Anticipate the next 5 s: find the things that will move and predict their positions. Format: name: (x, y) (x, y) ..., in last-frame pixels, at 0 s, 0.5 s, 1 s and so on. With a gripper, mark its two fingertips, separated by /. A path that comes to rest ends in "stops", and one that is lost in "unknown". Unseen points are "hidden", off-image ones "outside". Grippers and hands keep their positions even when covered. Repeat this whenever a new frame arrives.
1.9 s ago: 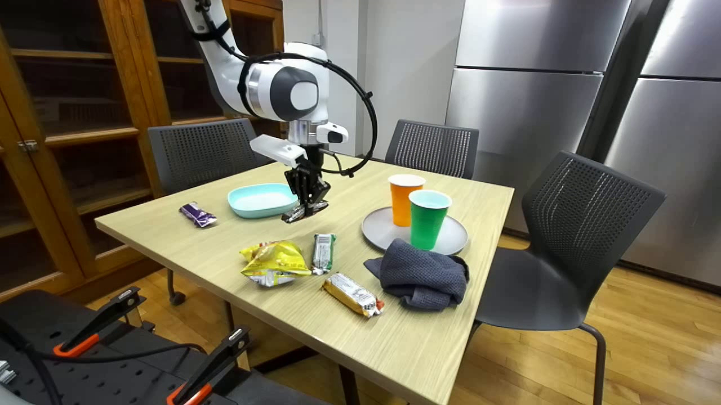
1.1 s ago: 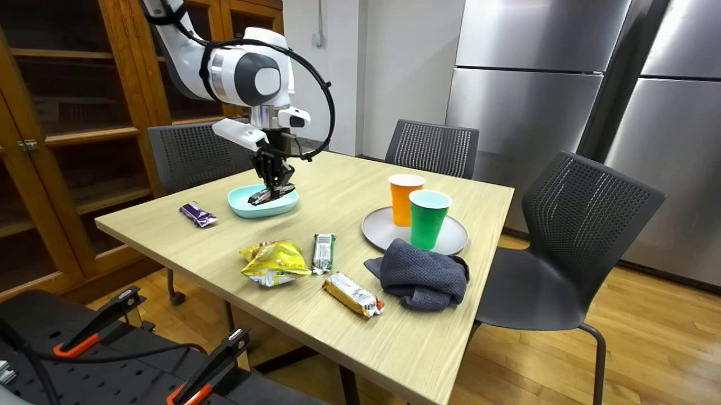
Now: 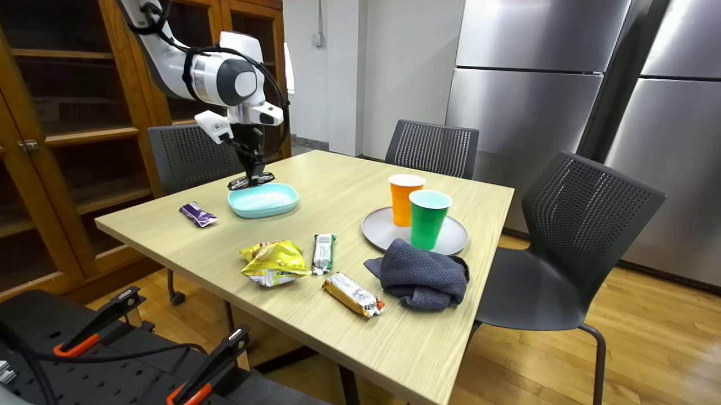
dark candy bar: (251, 181) (254, 183) (257, 197) stops
gripper: (253, 185)/(251, 183) (257, 187)/(254, 185) (264, 189)/(253, 180) (270, 188)/(254, 176) (284, 191)/(260, 180) (308, 197)/(277, 188) (329, 208)/(291, 200) (339, 222)/(300, 217) (343, 235)/(304, 231) (346, 247)/(308, 244) (346, 251)/(310, 249)

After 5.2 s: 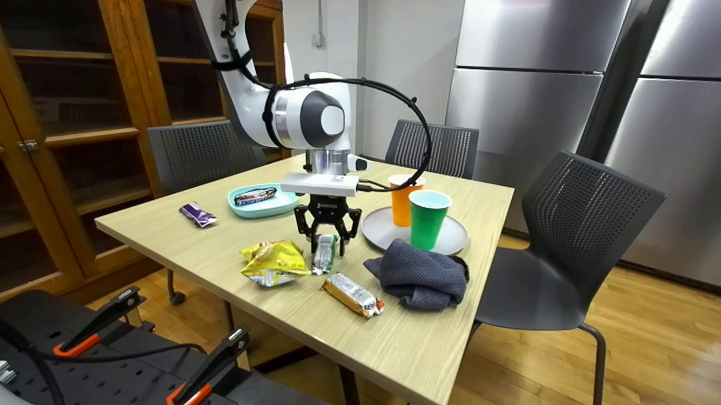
green and white snack bar: (324, 253) (322, 251) (311, 239) (295, 217) (280, 203) (265, 191) (257, 185) (256, 187) (258, 190) (260, 194) (263, 197)
gripper: (341, 254)/(314, 252) (334, 254)/(319, 253) (324, 237)/(309, 235) (308, 218)/(295, 215) (289, 206)/(278, 202) (274, 194)/(264, 189) (263, 189)/(255, 184) (260, 190)/(253, 185) (263, 193)/(256, 188) (263, 196)/(257, 190) (269, 197)/(255, 184)

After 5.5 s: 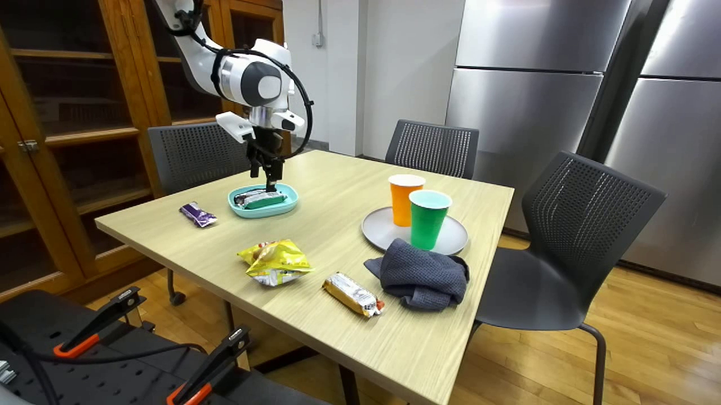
gripper: (270, 191)/(254, 178) (269, 192)/(253, 179) (269, 192)/(253, 179) (269, 192)/(253, 179) (260, 199)/(242, 186) (246, 200)/(221, 191) (231, 197)/(199, 190) (225, 200)/(187, 197) (214, 206)/(175, 207) (207, 214)/(167, 218) (208, 212)/(169, 215)

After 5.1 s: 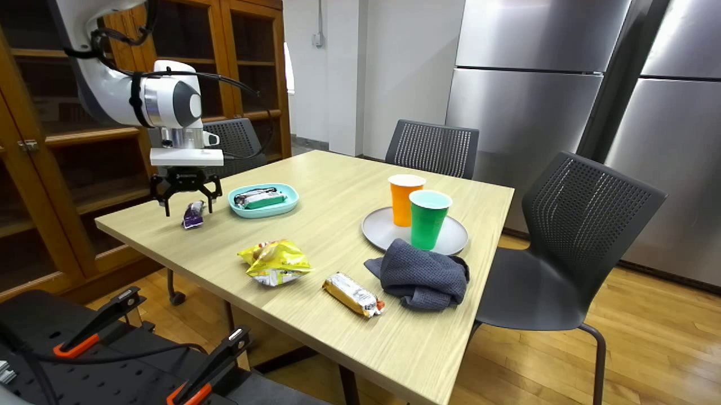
purple snack bar: (194, 215) (194, 215) (194, 215) (192, 210) (190, 204) (201, 195) (227, 181) (252, 170) (260, 183) (266, 193) (266, 198)
gripper: (208, 211)/(169, 214) (209, 209)/(171, 213) (208, 210)/(171, 213) (199, 215)/(182, 217) (195, 211)/(187, 212) (201, 194)/(194, 193) (229, 176)/(224, 174) (255, 173)/(252, 171) (267, 187)/(265, 184) (267, 196)/(266, 193) (270, 195)/(266, 184)

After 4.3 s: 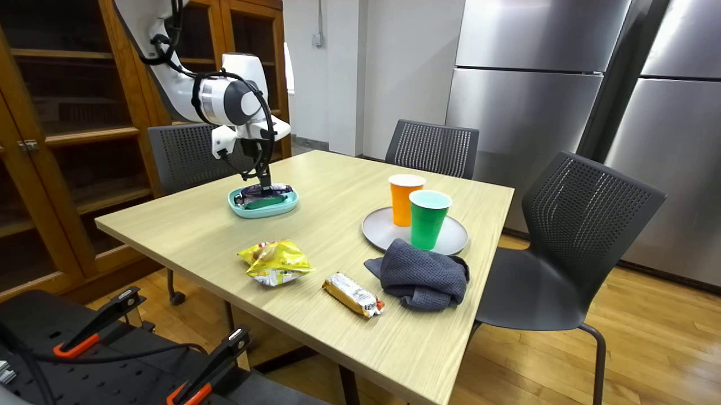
gripper: (267, 195)/(266, 192) (269, 197)/(266, 188) (272, 190)/(266, 175) (279, 181)/(273, 166) (287, 182)/(281, 167) (298, 188)/(295, 172) (307, 196)/(309, 179) (313, 206)/(318, 188) (313, 206)/(317, 188) (318, 209)/(323, 190) (331, 223)/(339, 204)

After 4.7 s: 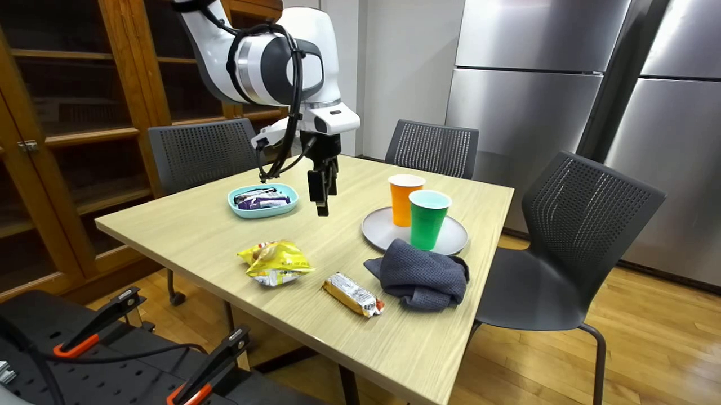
orange and white snack bar: (353, 295) (353, 295) (353, 295) (353, 295) (354, 295) (357, 292) (360, 289) (359, 280) (350, 255) (328, 223) (305, 201)
gripper: (325, 214)/(331, 196) (336, 230)/(348, 210) (343, 248)/(363, 227) (343, 269)/(370, 248) (338, 284)/(366, 263) (333, 298)/(361, 276) (344, 296)/(358, 284) (345, 288)/(356, 277) (336, 265)/(344, 254) (318, 233)/(323, 222) (295, 209)/(298, 199)

